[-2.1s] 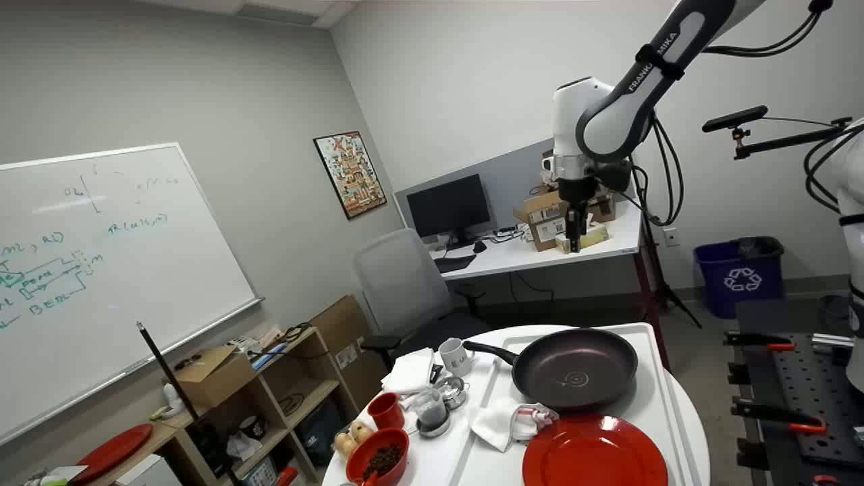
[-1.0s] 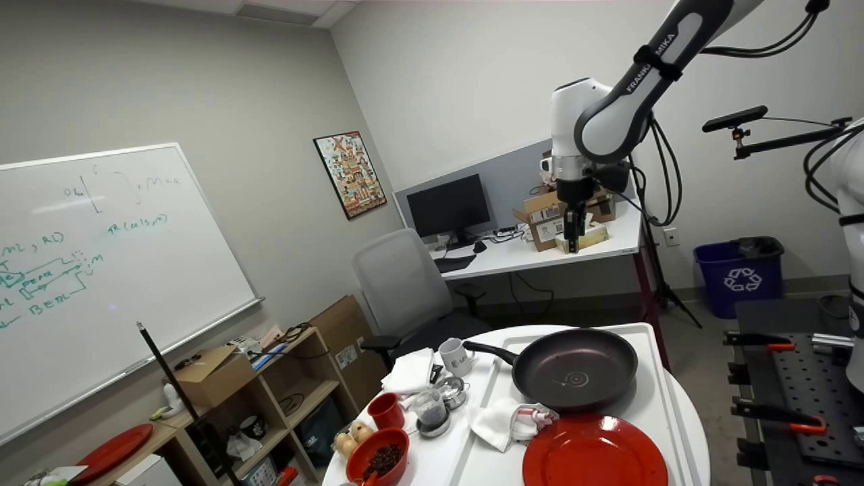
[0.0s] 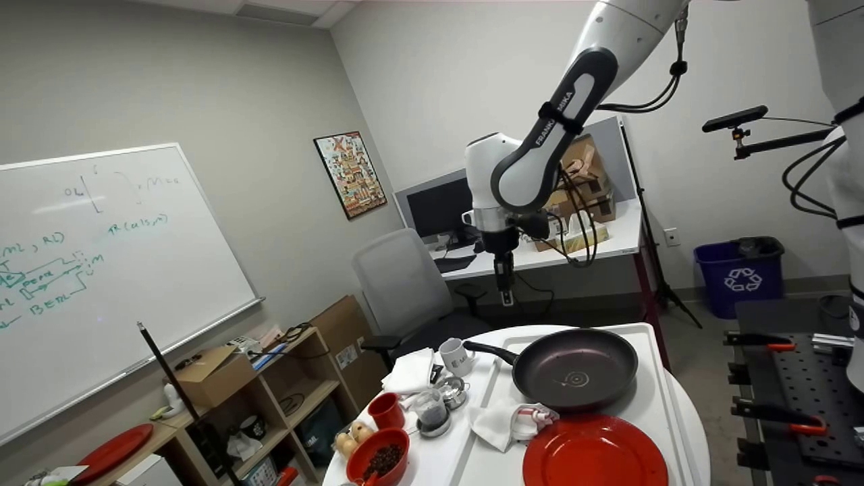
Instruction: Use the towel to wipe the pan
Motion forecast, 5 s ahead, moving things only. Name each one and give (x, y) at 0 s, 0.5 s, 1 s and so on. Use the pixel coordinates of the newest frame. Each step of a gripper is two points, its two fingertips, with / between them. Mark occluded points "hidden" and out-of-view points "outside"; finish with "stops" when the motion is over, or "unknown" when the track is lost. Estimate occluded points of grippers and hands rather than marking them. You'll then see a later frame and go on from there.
gripper: (510, 284)/(508, 303) (491, 320)/(490, 340) (488, 333)/(487, 354) (490, 345)/(488, 365) (491, 375)/(489, 396) (493, 385)/(488, 409) (497, 396)/(490, 423) (500, 398)/(490, 424) (502, 406)/(492, 433) (502, 417)/(495, 437) (498, 426)/(496, 431)

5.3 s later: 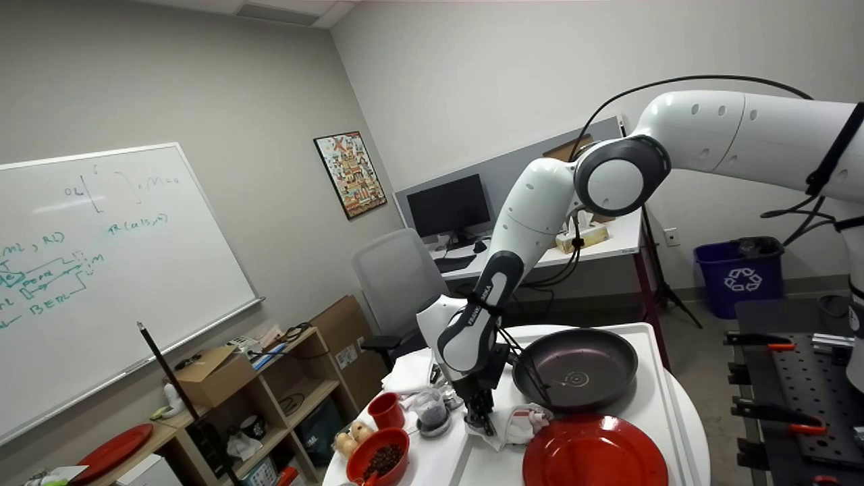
white towel with red stripes: (508, 424) (498, 394) (506, 369) (535, 357) (545, 371) (554, 385) (552, 379) (552, 372) (558, 367) (575, 366) (592, 371)
gripper: (494, 427)/(493, 432) (476, 404)/(474, 409) (488, 369)/(486, 373) (524, 356)/(522, 359) (544, 378)/(542, 381) (539, 393)/(537, 396) (534, 380)/(531, 383) (539, 372)/(535, 374) (544, 365)/(540, 367) (560, 361)/(556, 363) (582, 365)/(578, 367)

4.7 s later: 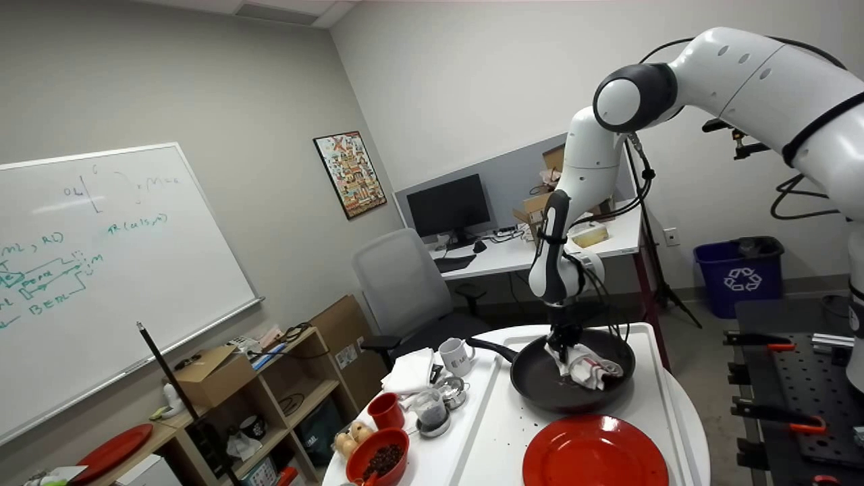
white towel with red stripes: (583, 366) (596, 373) (595, 380) (592, 384) (591, 381) (593, 373) (595, 365) (593, 356) (590, 347) (565, 342) (536, 338)
gripper: (568, 360)/(564, 363) (586, 372)/(582, 375) (590, 387)/(587, 390) (580, 395)/(579, 398) (579, 390)/(577, 393) (582, 379)/(579, 381) (584, 366)/(581, 368) (589, 352)/(585, 353) (581, 338)/(577, 340) (551, 313)/(547, 315) (512, 295)/(508, 297)

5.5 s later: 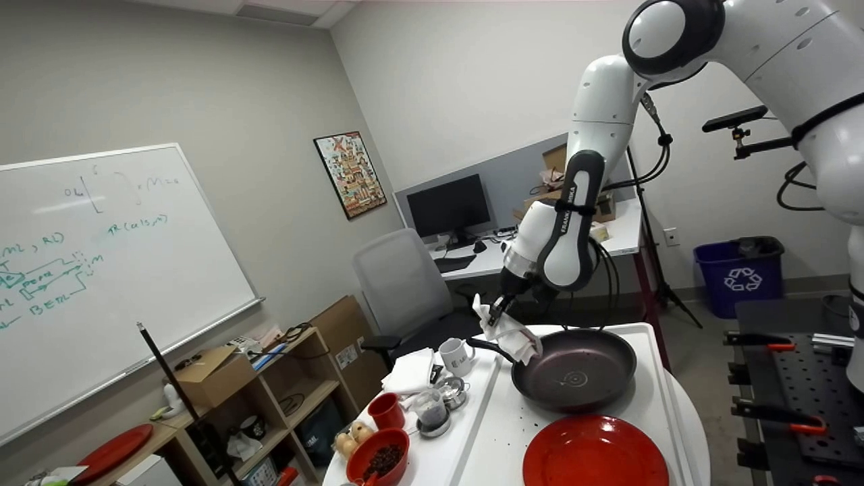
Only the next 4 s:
white towel with red stripes: (509, 335) (506, 359) (504, 384) (503, 397) (503, 407) (502, 418) (498, 429) stops
gripper: (492, 323)/(489, 325) (501, 364)/(499, 367) (484, 385)/(484, 388) (477, 390)/(475, 394) (484, 408)/(482, 412) (487, 415)/(485, 419) (489, 409)/(482, 424) (484, 399)/(474, 420) (500, 368)/(491, 389)

